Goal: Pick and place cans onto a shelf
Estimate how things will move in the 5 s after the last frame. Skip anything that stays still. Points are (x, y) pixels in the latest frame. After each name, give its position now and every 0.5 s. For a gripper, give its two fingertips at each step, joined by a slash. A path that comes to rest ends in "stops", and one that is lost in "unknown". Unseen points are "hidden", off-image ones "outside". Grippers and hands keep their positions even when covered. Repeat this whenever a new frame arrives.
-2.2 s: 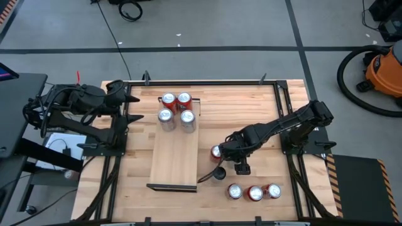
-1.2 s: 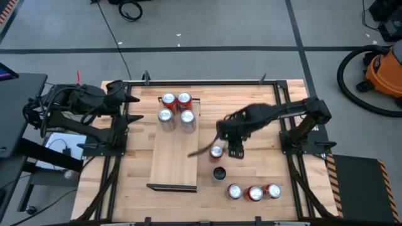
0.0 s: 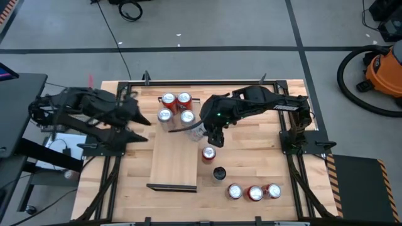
white can with black lid: (200, 131) (199, 131) (197, 133) (195, 135) (194, 134) (193, 132) (192, 127) (189, 119) (187, 109) (186, 101) (185, 94)
robot's left gripper: (150, 125)/(147, 140) (161, 136)/(162, 150) (176, 129)/(181, 142) (182, 129)/(190, 147) (185, 132)/(192, 146) (185, 133)/(191, 145) (183, 130)/(188, 143) (184, 120)/(188, 133) (188, 113)/(191, 127) (192, 108)/(191, 121) (191, 100)/(191, 113)
robot's right gripper: (204, 135)/(207, 122) (205, 136)/(205, 122) (203, 138)/(200, 123) (203, 139)/(200, 125) (202, 138)/(200, 124) (198, 136)/(196, 123) (203, 121)/(201, 104) (208, 115)/(206, 96) (198, 113)/(193, 94) (195, 105)/(188, 87) (192, 94)/(186, 77)

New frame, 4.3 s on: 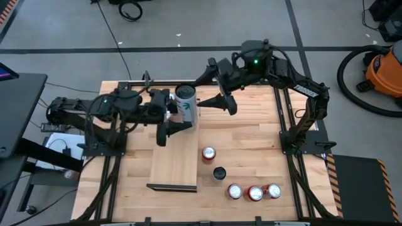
white can with black lid: (187, 104) (185, 97) (188, 91) (189, 92) (190, 93) (190, 94) (190, 96) (192, 111) (182, 132) (183, 134) (184, 136)
robot's left gripper: (191, 110)/(191, 124) (191, 103)/(190, 116) (191, 97)/(192, 109) (191, 98)/(193, 110) (190, 99)/(192, 111) (190, 99)/(192, 111) (189, 95)/(192, 113) (161, 90)/(166, 107) (151, 85)/(156, 102) stops
robot's right gripper: (197, 105)/(190, 87) (195, 100)/(187, 82) (184, 94)/(180, 75) (176, 93)/(174, 74) (175, 93)/(174, 76) (176, 94)/(174, 80) (177, 99)/(175, 85) (179, 117)/(177, 102) (169, 133)/(170, 120) (170, 137)/(172, 124) (173, 143)/(174, 130)

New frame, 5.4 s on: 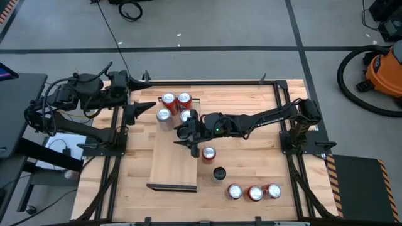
robot's left gripper: (152, 86)/(156, 103) (152, 86)/(156, 103) (152, 86)/(156, 103) (152, 86)/(156, 103) (151, 83)/(156, 100) (151, 83)/(156, 100) (156, 89)/(159, 107) (170, 109)/(171, 128) (180, 115)/(181, 134) (182, 117)/(181, 137) (186, 122)/(185, 142)
robot's right gripper: (174, 141)/(174, 128) (173, 137)/(174, 124) (173, 137)/(174, 123) (172, 136)/(173, 121) (172, 136)/(173, 118) (168, 131)/(170, 111) (175, 121)/(176, 101) (196, 122)/(195, 104) (206, 120)/(206, 103) (209, 119)/(209, 103) (211, 117)/(212, 101)

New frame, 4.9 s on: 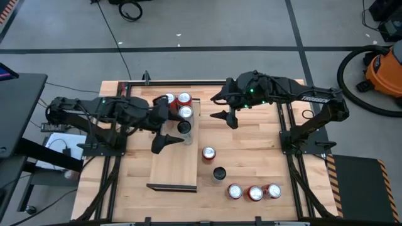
white can with black lid: (185, 132) (185, 132) (185, 132) (185, 132) (185, 132) (185, 133) (175, 133) (165, 130) stops
robot's left gripper: (184, 121)/(183, 140) (189, 123)/(189, 143) (189, 119)/(189, 138) (188, 119)/(188, 137) (189, 122)/(188, 139) (188, 125)/(188, 137) (177, 123)/(179, 135) (166, 117)/(168, 130) (166, 118)/(167, 131) stops
robot's right gripper: (210, 116)/(211, 101) (211, 114)/(213, 99) (209, 118)/(210, 103) (207, 117)/(208, 102) (206, 117)/(207, 102) (206, 117)/(207, 102) (208, 119)/(208, 103) (206, 119)/(206, 103) (206, 121)/(205, 105) stops

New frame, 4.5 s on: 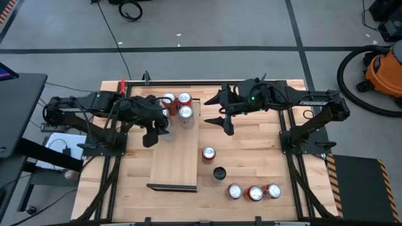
robot's left gripper: (167, 119)/(168, 131) (165, 121)/(166, 133) (164, 122)/(166, 134) (164, 121)/(165, 134) (167, 122)/(168, 136) (167, 120)/(169, 134) (170, 114)/(171, 129) (172, 109)/(174, 124) (160, 102)/(161, 117) (147, 108)/(147, 118) (146, 112)/(148, 120)
robot's right gripper: (204, 121)/(204, 105) (204, 123)/(204, 106) (204, 122)/(204, 106) (202, 121)/(203, 104) (202, 121)/(203, 104) (202, 120)/(203, 104) (212, 131)/(211, 116) (214, 144)/(213, 130) (206, 135)/(210, 121) (197, 131)/(203, 119) (198, 125)/(204, 112)

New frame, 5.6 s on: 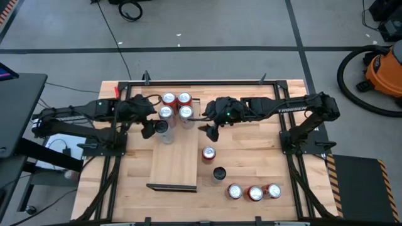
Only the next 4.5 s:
robot's left gripper: (156, 112)/(159, 121) (148, 108)/(151, 116) (149, 103)/(151, 113) (151, 108)/(151, 118) (157, 98)/(157, 107) (156, 91)/(156, 101) (155, 85)/(157, 101) (154, 84)/(157, 100) (152, 80)/(157, 96) (152, 80)/(157, 96)
robot's right gripper: (198, 128)/(203, 115) (209, 148)/(210, 135) (221, 157)/(226, 144) (210, 154)/(215, 140) (211, 153)/(214, 137) (213, 167)/(212, 150) (214, 180)/(213, 161) (218, 182)/(218, 164) (215, 180)/(216, 165) (222, 173)/(222, 160)

